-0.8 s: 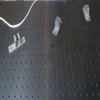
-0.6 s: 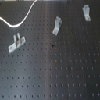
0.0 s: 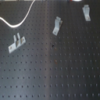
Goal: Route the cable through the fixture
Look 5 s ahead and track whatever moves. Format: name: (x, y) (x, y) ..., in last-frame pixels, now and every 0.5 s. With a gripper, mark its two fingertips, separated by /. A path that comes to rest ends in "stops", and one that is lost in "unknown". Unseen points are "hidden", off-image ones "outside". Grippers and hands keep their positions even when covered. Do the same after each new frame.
white cable: (22, 22) (70, 5) (70, 8) (71, 8) (72, 8) (71, 8) (70, 8) (71, 8) (71, 8) stops
robot gripper: outside (89, 7)/(90, 5) (84, 10)/(85, 8) (85, 9)/(86, 7) (85, 8)/(86, 6) (84, 9)/(85, 7) (82, 10)/(84, 8) (83, 11)/(84, 9) (83, 11)/(84, 9) stops

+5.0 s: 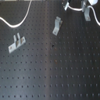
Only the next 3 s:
white cable: (71, 8) (68, 9) (69, 9) (70, 9) (71, 9) (71, 10) (67, 11)
robot gripper: (83, 12)/(85, 10) (78, 14)/(80, 11) (80, 14)/(81, 12) (82, 13)/(83, 11) (83, 14)/(84, 12) (82, 15)/(84, 13) (76, 18)/(77, 16)

